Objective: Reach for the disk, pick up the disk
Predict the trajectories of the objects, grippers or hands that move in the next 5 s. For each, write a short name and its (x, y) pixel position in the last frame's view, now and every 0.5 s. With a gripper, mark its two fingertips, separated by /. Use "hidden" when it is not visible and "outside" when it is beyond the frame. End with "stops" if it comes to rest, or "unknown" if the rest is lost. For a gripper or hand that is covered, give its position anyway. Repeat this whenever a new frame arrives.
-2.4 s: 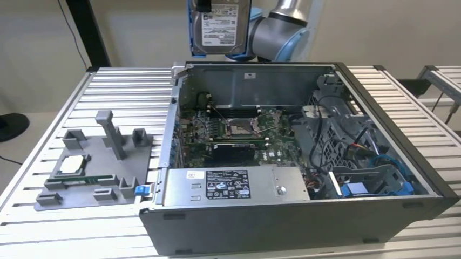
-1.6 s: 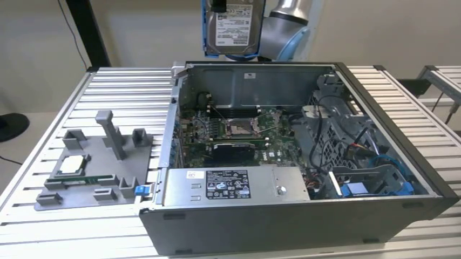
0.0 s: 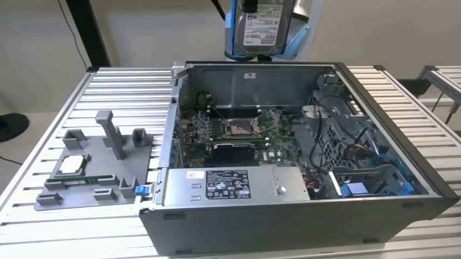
hard disk in blue caddy: (263, 19) (273, 19) (283, 19) (294, 19) (305, 19) (314, 19) (323, 19) (329, 19) (331, 19) stops
black robot gripper: (249, 11)/(249, 9) (261, 12)/(260, 10) (272, 12)/(271, 10) (283, 12)/(282, 10) (295, 12)/(292, 10) (305, 13)/(303, 11) (315, 13)/(313, 11) (321, 13)/(318, 11) stops

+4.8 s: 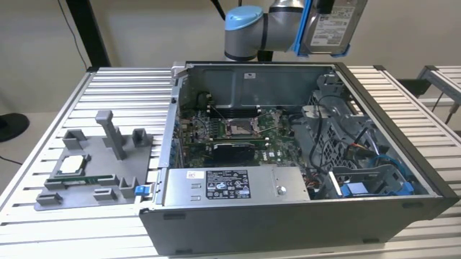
hard disk in blue caddy: (331, 19) (334, 21) (336, 23) (339, 24) (343, 28) (348, 32) (353, 36) (359, 41) (363, 45) (368, 48) (372, 52)
black robot gripper: (323, 13)/(321, 11) (326, 15)/(323, 13) (329, 17)/(326, 15) (331, 19)/(328, 17) (335, 23)/(332, 20) (340, 28)/(337, 25) (345, 33)/(342, 29) (350, 37)/(346, 34) (355, 42)/(351, 38) (359, 47)/(356, 42) (363, 51)/(359, 47)

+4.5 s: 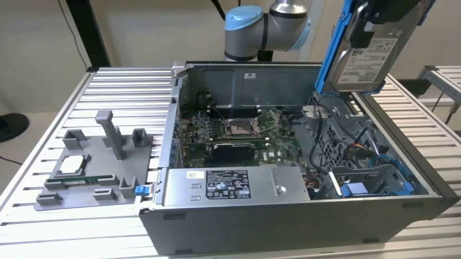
hard disk in blue caddy: (368, 48) (372, 52) (377, 56) (382, 60) (386, 63) (390, 67) (394, 70) (399, 75) (403, 78) (408, 82) (411, 84)
black robot gripper: (359, 47)/(356, 42) (363, 51)/(359, 47) (367, 55)/(364, 51) (372, 60)/(368, 55) (376, 65)/(372, 60) (380, 71)/(376, 65) (385, 76)/(380, 70) (389, 81)/(385, 75) (394, 86)/(390, 81) (400, 90)/(396, 84) (404, 93)/(399, 86)

